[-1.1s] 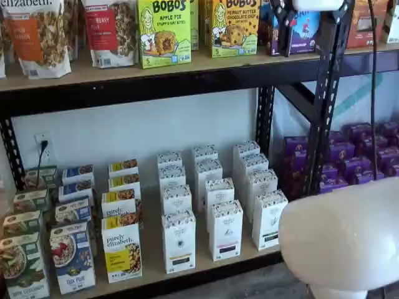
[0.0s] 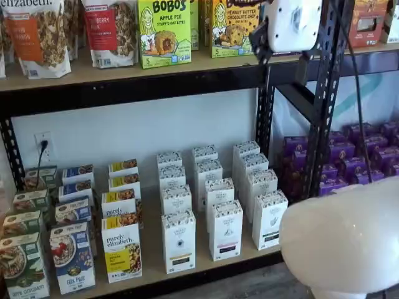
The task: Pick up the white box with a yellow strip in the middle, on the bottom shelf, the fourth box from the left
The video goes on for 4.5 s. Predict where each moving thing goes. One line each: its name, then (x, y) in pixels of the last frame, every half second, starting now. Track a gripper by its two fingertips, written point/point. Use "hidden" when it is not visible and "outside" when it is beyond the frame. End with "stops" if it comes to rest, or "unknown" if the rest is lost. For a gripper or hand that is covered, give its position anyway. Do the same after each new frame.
gripper: (263, 85)/(299, 81) (247, 117)/(280, 112) (234, 141)/(265, 135) (225, 158)/(254, 153) (217, 169)/(245, 164) (210, 183)/(238, 177) (202, 193)/(229, 187) (193, 197)/(219, 192) (188, 204)/(214, 199) (185, 211)/(209, 205)

